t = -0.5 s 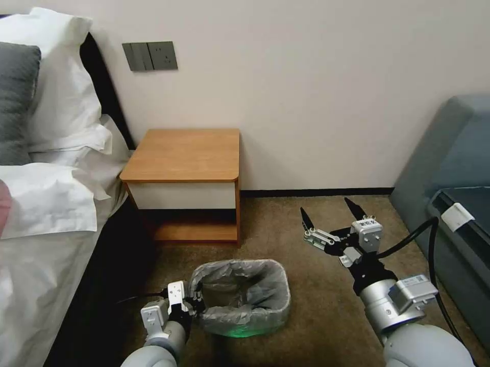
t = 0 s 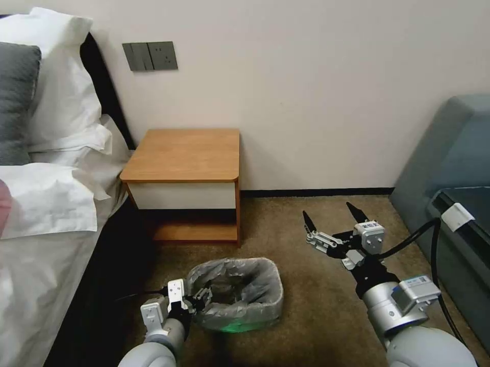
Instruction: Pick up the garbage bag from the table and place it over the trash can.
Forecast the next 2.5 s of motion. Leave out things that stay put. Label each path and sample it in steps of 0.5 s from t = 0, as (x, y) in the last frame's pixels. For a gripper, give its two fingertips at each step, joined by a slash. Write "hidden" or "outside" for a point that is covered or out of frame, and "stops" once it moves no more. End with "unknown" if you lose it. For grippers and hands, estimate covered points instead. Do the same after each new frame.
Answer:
robot's left gripper: (190, 285)/(210, 281) (174, 278)/(208, 272) (152, 246)/(191, 242) (102, 253)/(147, 249) stops
robot's right gripper: (348, 205)/(305, 214) (358, 209)/(314, 214) (366, 216)/(322, 220) (386, 245)/(339, 247) stops

